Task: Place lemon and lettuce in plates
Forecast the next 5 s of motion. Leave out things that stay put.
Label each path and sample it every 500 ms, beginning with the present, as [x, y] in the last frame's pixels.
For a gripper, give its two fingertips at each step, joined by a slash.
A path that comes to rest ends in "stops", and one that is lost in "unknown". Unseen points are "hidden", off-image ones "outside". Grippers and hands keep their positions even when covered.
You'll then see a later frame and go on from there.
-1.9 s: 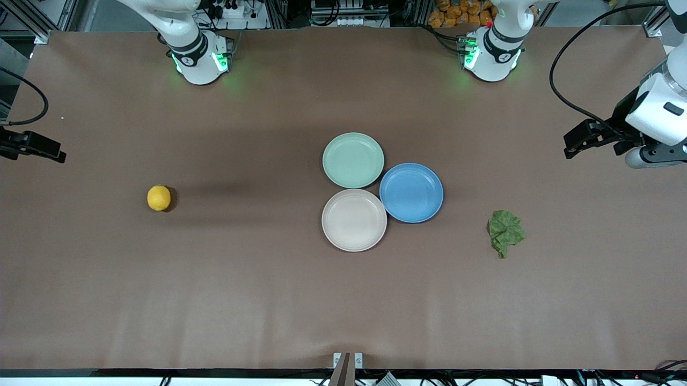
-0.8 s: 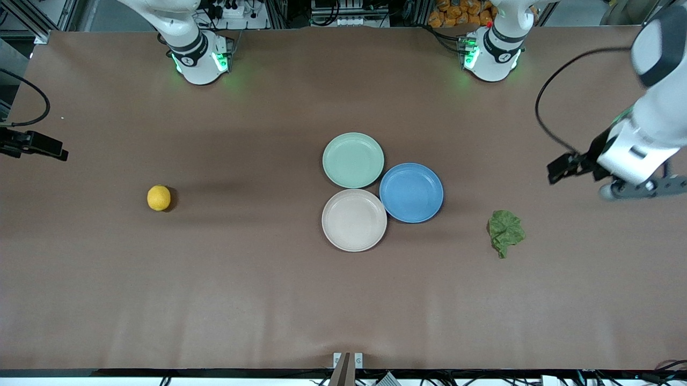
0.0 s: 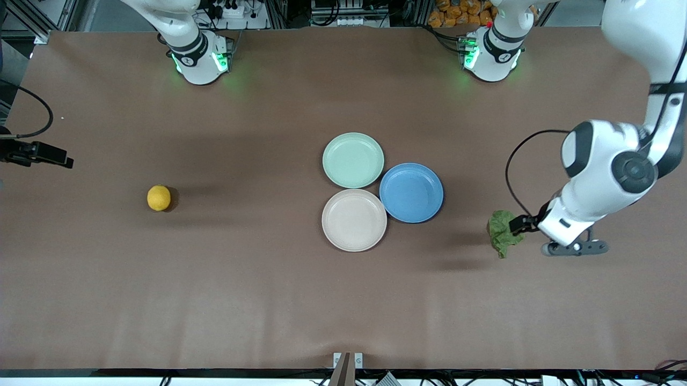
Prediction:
yellow lemon: [159, 198] [159, 198] [159, 198] [159, 198] [159, 198] [159, 198] [158, 198] [157, 199] [164, 207] [202, 221] [258, 228]
green lettuce leaf: [506, 232] [506, 232] [506, 232] [506, 232] [505, 232] [503, 238] [451, 212] [402, 184] [366, 157] [353, 157] [353, 166]
robot's left gripper: [515, 233]/[549, 232] [494, 245]/[523, 244] [494, 237]/[522, 236] [496, 234]/[522, 233] [495, 236]/[511, 235] [504, 242]/[504, 242] [471, 229]/[472, 229] [401, 183]/[402, 183] [369, 154]/[370, 154] [351, 153]/[356, 149] [343, 168]/[365, 153]
robot's right gripper: [33, 163]/[71, 164] [76, 187]/[109, 189] [94, 185]/[124, 187] [118, 189]/[146, 190] [137, 199]/[163, 200] [144, 202]/[170, 203] [152, 204]/[175, 205] [155, 203]/[171, 203] [163, 212]/[179, 215] [199, 227]/[216, 232] [254, 233]/[270, 241]

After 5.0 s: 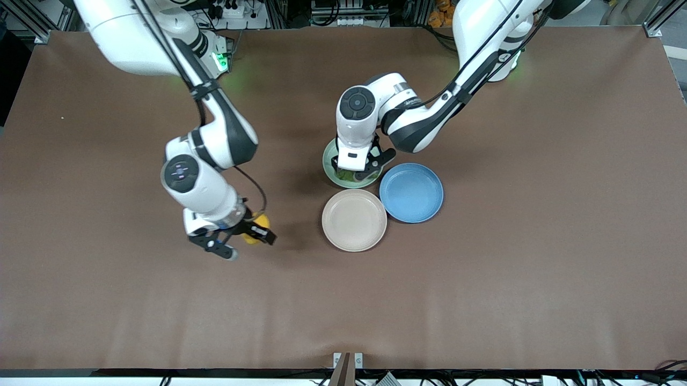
yellow lemon: [255, 228] [294, 224] [319, 219] [336, 216] [336, 219] stops
robot's left gripper: [344, 167]/[364, 153] [381, 180]/[411, 165] [453, 198]/[489, 185] [508, 203]/[545, 192] [545, 184]/[587, 174] [558, 176]/[601, 168] [551, 165]/[594, 158] [546, 163]/[589, 156] [547, 157]/[592, 155] [551, 150]/[596, 150] [566, 151]/[611, 149]
robot's right gripper: [251, 234]/[267, 241] [290, 228]/[306, 238] [327, 221]/[342, 229] [332, 219]/[347, 227] [333, 223]/[349, 232] [329, 219]/[352, 232] [312, 221]/[336, 237] [292, 218]/[316, 235] [242, 215]/[271, 226] [172, 215]/[206, 220] [97, 211]/[136, 210]

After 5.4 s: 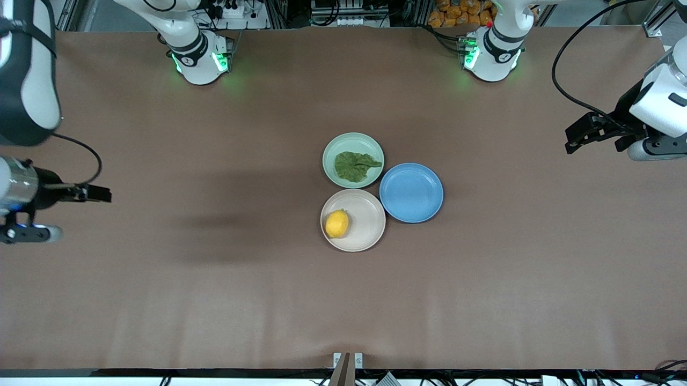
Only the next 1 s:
robot's right gripper: [67, 197]/[108, 197] [23, 144]/[70, 147] [56, 147]/[100, 148]

